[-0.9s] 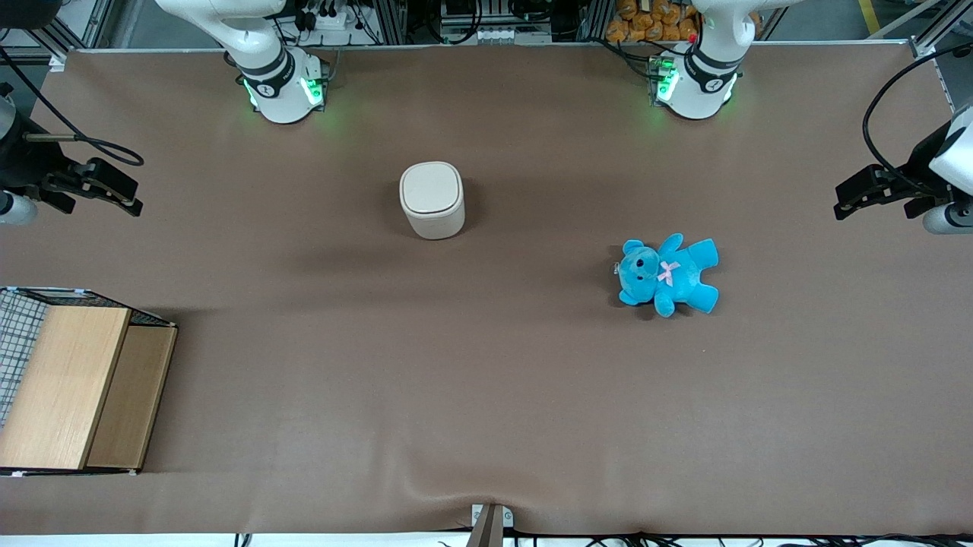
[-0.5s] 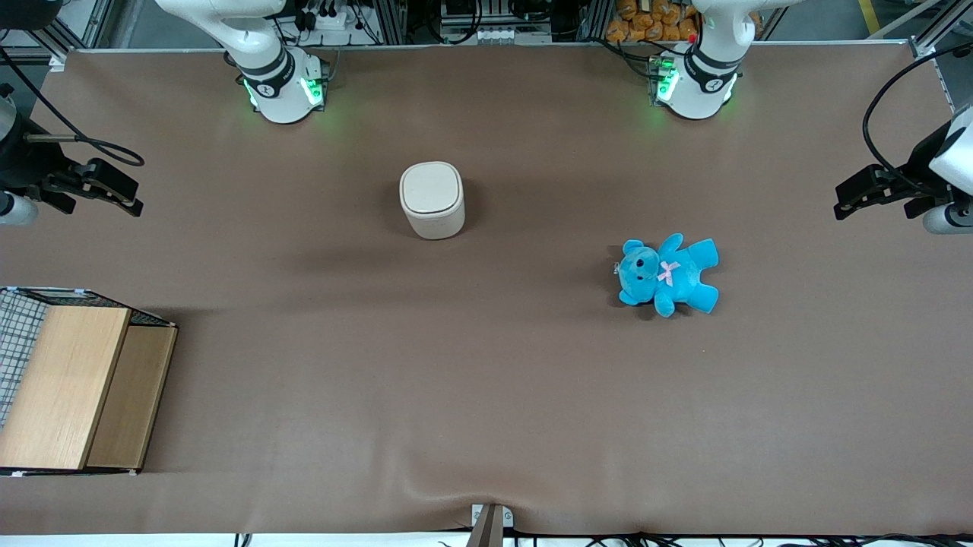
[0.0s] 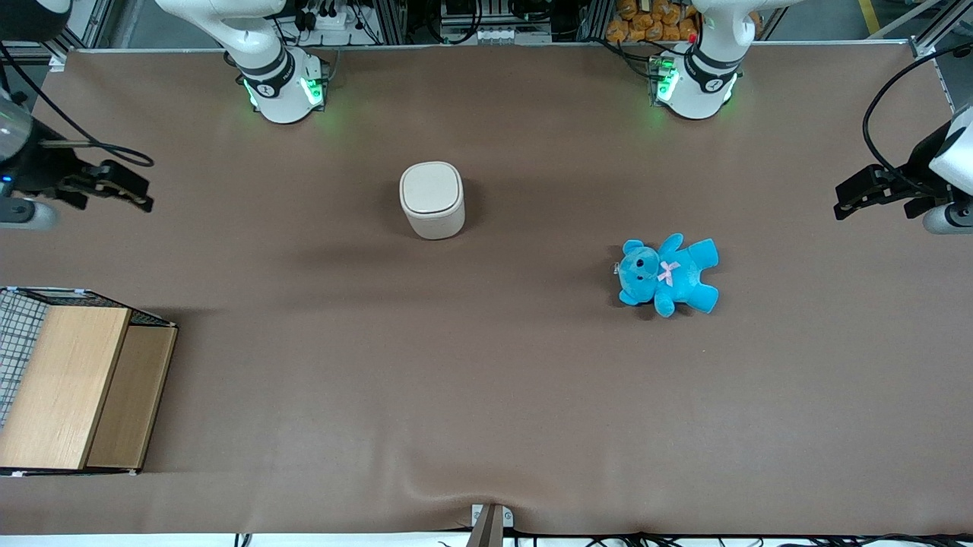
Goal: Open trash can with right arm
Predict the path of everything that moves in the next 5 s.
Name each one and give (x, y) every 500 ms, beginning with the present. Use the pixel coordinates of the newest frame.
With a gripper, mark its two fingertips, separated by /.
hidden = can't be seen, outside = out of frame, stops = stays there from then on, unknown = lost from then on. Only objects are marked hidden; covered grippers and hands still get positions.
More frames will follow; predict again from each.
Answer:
gripper: (90, 204)/(150, 206) (158, 186)/(214, 187) (248, 179)/(290, 179) (333, 172)/(335, 172) (392, 173)/(393, 173) (399, 180)/(399, 180) (409, 188)/(410, 187) (411, 190)/(411, 190) (411, 192)/(412, 192) (410, 190)/(411, 190) (414, 181)/(414, 181)

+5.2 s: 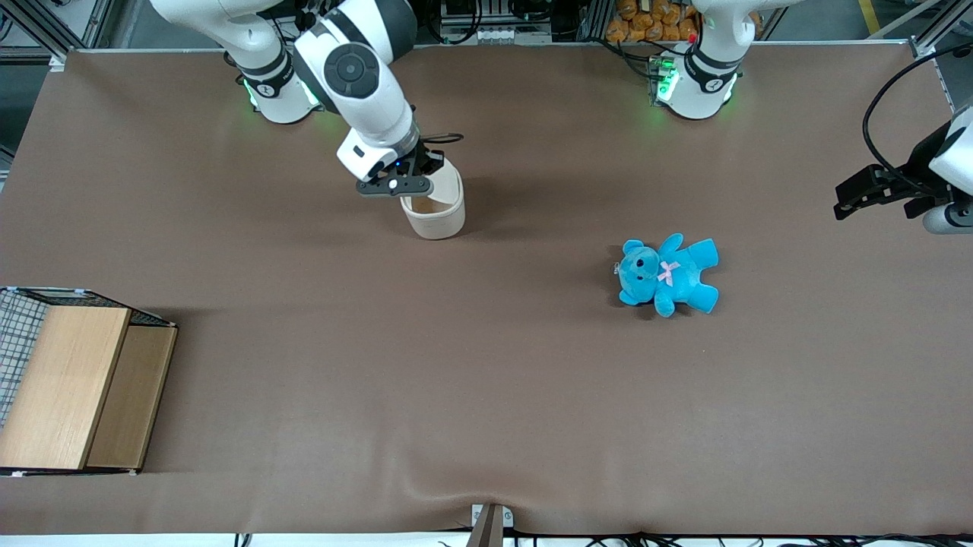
gripper: (420, 178)/(420, 178) (434, 168)/(440, 168) (397, 165)/(436, 168) (314, 184)/(363, 195) (250, 205)/(300, 216) (153, 186)/(210, 195) (109, 158)/(168, 166) (89, 164)/(148, 170) (77, 179)/(137, 184) (73, 182)/(133, 187) (63, 190)/(124, 196)

